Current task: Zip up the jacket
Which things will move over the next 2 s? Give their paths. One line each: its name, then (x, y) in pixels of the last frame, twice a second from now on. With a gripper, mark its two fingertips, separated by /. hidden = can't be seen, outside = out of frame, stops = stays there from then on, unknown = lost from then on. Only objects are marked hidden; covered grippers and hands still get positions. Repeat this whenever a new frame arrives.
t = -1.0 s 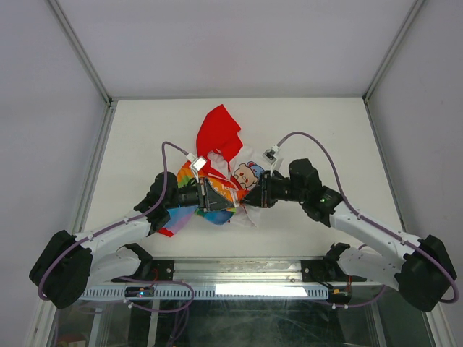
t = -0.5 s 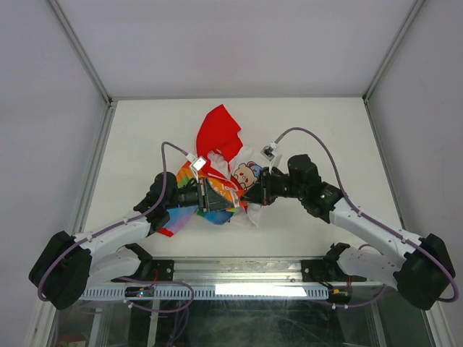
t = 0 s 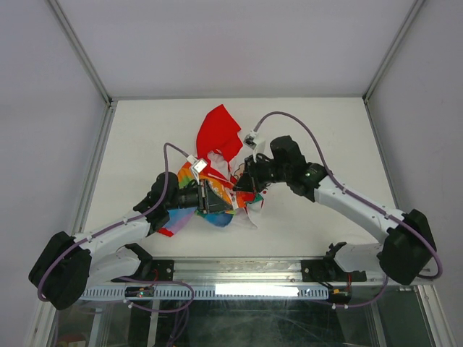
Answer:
robot's left gripper: (233, 207)/(233, 207) (227, 216)/(227, 216) (222, 223)/(222, 223) (212, 222)/(218, 223) (192, 183)/(211, 182)
robot's right gripper: (234, 187)/(234, 187) (228, 168)/(228, 168) (266, 110)/(266, 110) (265, 122)/(272, 122) (274, 153)/(295, 152)

